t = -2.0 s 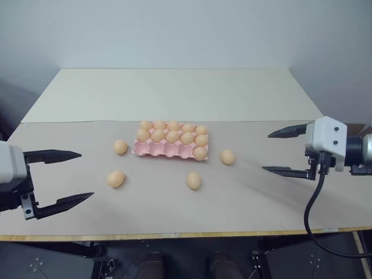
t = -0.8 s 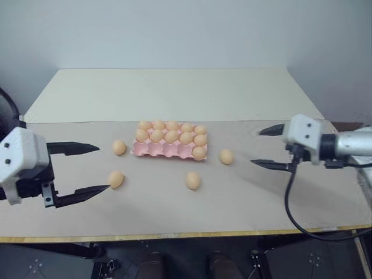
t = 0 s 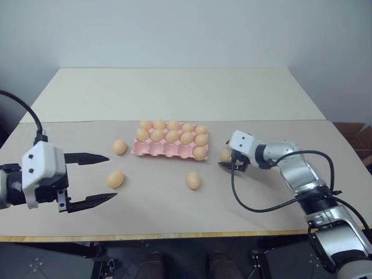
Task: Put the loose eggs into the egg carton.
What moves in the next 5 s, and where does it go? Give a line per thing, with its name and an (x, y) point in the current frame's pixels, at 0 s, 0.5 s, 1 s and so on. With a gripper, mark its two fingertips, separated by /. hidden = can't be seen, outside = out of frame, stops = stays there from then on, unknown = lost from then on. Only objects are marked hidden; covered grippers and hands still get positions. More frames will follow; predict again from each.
brown egg: (227, 156) (226, 155) (196, 126) (178, 141) (182, 151) (183, 150) (184, 150) (185, 150) (184, 150) (184, 150) hidden
brown egg: (194, 181) (192, 181) (191, 181) (190, 181) (191, 181) (191, 180) (193, 181) (193, 180) (192, 179) (181, 162) (165, 142)
left gripper: (109, 159)/(118, 193) (105, 161)/(113, 194) (95, 173)/(104, 205) (94, 170)/(103, 202) (97, 167)/(106, 199) (106, 164)/(113, 198) (107, 168)/(113, 201) (107, 173)/(112, 206) (105, 175)/(111, 208) (103, 175)/(109, 209) (100, 177)/(106, 210)
right gripper: (226, 143)/(218, 163) (224, 146)/(217, 160) (193, 117)/(186, 134) (176, 126)/(168, 146) (186, 121)/(176, 146) (239, 160)/(237, 189) (221, 160)/(216, 188) (193, 162)/(186, 188) (192, 167)/(185, 186) (180, 153)/(174, 169) (164, 128)/(157, 148)

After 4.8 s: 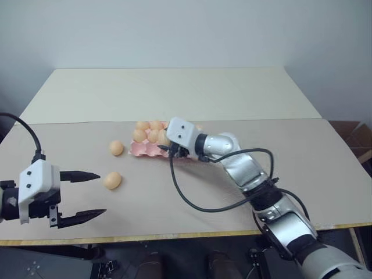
brown egg: hidden hidden hidden (181, 150) (184, 150) stops
brown egg: (164, 138) (165, 149) (165, 149) (165, 149) (169, 148) stops
brown egg: (112, 180) (110, 181) (110, 181) (111, 181) (114, 179) (115, 179) (115, 179) (131, 162) (148, 152) (156, 147) (156, 147)
left gripper: (101, 177)/(107, 210) (99, 177)/(106, 210) (95, 175)/(103, 207) (90, 173)/(100, 203) (96, 169)/(113, 189) (110, 169)/(128, 184) (115, 170)/(129, 181) (132, 152)/(146, 162) (148, 136)/(161, 148) (144, 137)/(156, 153) (105, 149)/(120, 168)
right gripper: (164, 129)/(157, 146) (165, 127)/(156, 152) (202, 144)/(196, 170) (235, 160)/(233, 189) (237, 159)/(233, 188) (237, 155)/(231, 183) (239, 152)/(231, 179) (242, 150)/(232, 177) (244, 151)/(233, 178) (248, 150)/(235, 176) (245, 144)/(235, 173)

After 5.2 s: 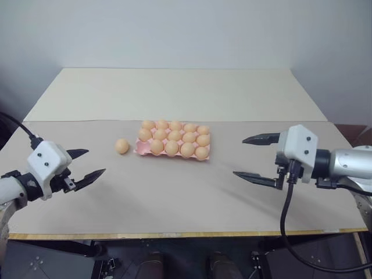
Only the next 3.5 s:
brown egg: (121, 146) (121, 146) (122, 146) (124, 146) (125, 138) (129, 129) (142, 143) (142, 146)
left gripper: (89, 151)/(106, 169) (93, 134)/(116, 149) (110, 139)/(129, 151) (121, 140)/(135, 149) (124, 131)/(137, 138) (128, 119)/(142, 128) (139, 122)/(155, 136) (119, 128)/(136, 150)
right gripper: (242, 142)/(233, 172) (241, 145)/(232, 174) (245, 146)/(235, 175) (249, 146)/(238, 175) (251, 145)/(239, 173) (252, 144)/(239, 171) (256, 144)/(242, 171) (260, 142)/(247, 171)

